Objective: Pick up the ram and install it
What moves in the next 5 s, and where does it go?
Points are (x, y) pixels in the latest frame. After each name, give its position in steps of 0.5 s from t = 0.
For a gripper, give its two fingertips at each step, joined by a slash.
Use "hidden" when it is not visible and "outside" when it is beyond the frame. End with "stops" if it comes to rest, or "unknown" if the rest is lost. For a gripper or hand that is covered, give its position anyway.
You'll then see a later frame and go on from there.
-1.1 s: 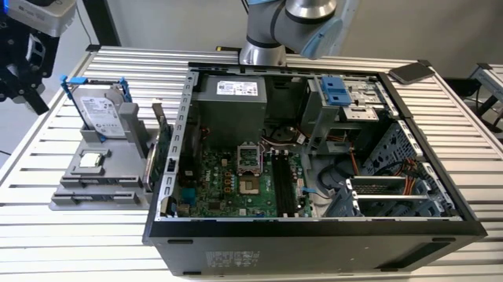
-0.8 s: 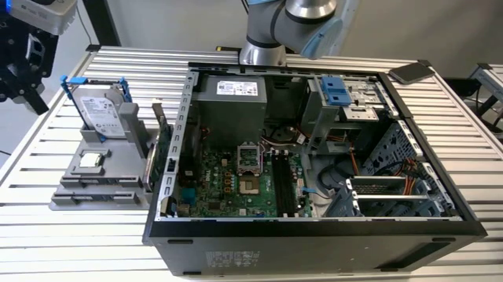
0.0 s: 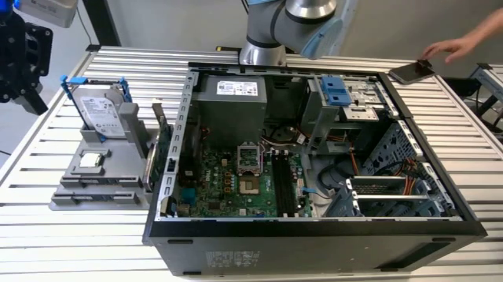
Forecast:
gripper: (38, 109)/(38, 109) (38, 110)/(38, 110) (40, 111)/(40, 111) (46, 112)/(46, 112) (49, 112)/(49, 112) (49, 111)/(49, 111) (49, 111)/(49, 111) (58, 83)/(28, 128) stops

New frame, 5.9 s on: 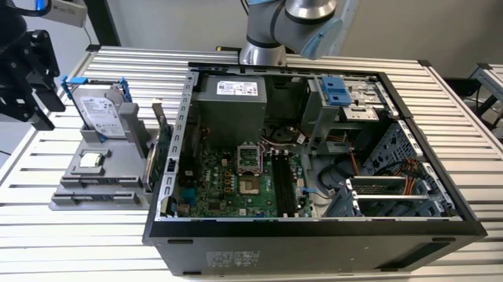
gripper: (61, 91)/(32, 136) (62, 93)/(35, 138) (64, 96)/(38, 142) (65, 98)/(39, 143) (65, 98)/(40, 144) (68, 101)/(43, 147) (70, 104)/(46, 149) (71, 107)/(48, 151) (72, 109)/(49, 154) (73, 111)/(51, 156) (74, 114)/(52, 158)

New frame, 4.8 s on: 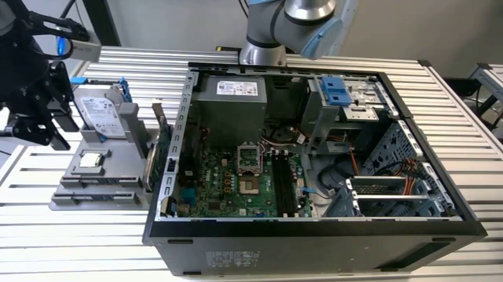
gripper: (74, 113)/(51, 157) (75, 115)/(53, 159) (76, 117)/(54, 161) (77, 119)/(56, 164) (79, 121)/(58, 165) (81, 123)/(60, 167) (82, 126)/(62, 170) (83, 129)/(64, 173) (84, 139)/(66, 182) (85, 145)/(67, 188) (87, 148)/(69, 192)

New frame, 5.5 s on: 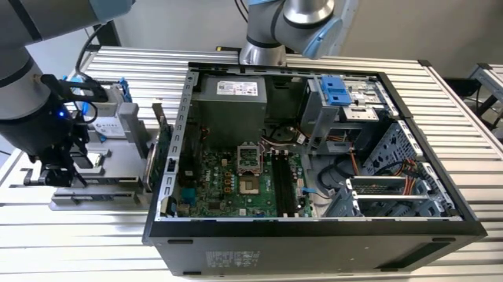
gripper: (88, 152)/(71, 196) (88, 153)/(71, 197) (89, 154)/(72, 198) (90, 156)/(74, 200) (92, 159)/(77, 203) (94, 164)/(79, 208) (97, 167)/(81, 211) (100, 169)/(85, 212) (101, 170)/(86, 213) stops

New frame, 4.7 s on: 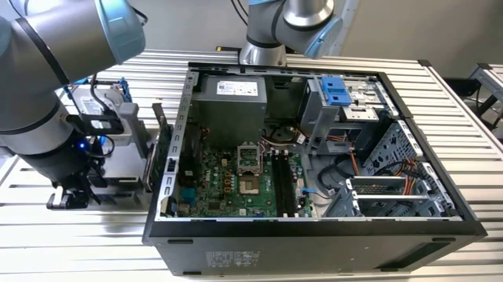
gripper: (103, 171)/(86, 215) (103, 172)/(87, 215) (103, 173)/(87, 216) (103, 173)/(87, 216) (103, 173)/(87, 216) (98, 196)/(98, 196) stops

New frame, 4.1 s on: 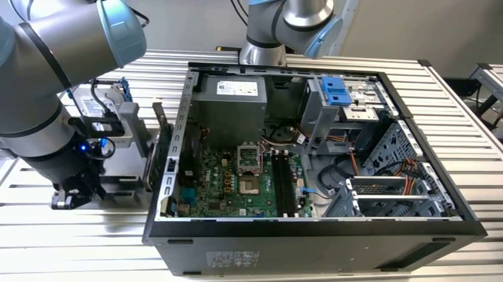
RAM stick: (97, 196) (96, 195) (96, 195) (96, 195) (95, 194) (93, 190) (91, 187) (89, 184) (86, 181) stops
gripper: (98, 196)/(98, 196) (98, 196)/(98, 196) (98, 196)/(98, 196) (98, 196)/(98, 196) (96, 194)/(96, 194) (94, 191)/(94, 191) (92, 188)/(92, 188) (89, 185)/(89, 185) (86, 181)/(86, 181) (84, 177)/(84, 177) (83, 176)/(83, 176)

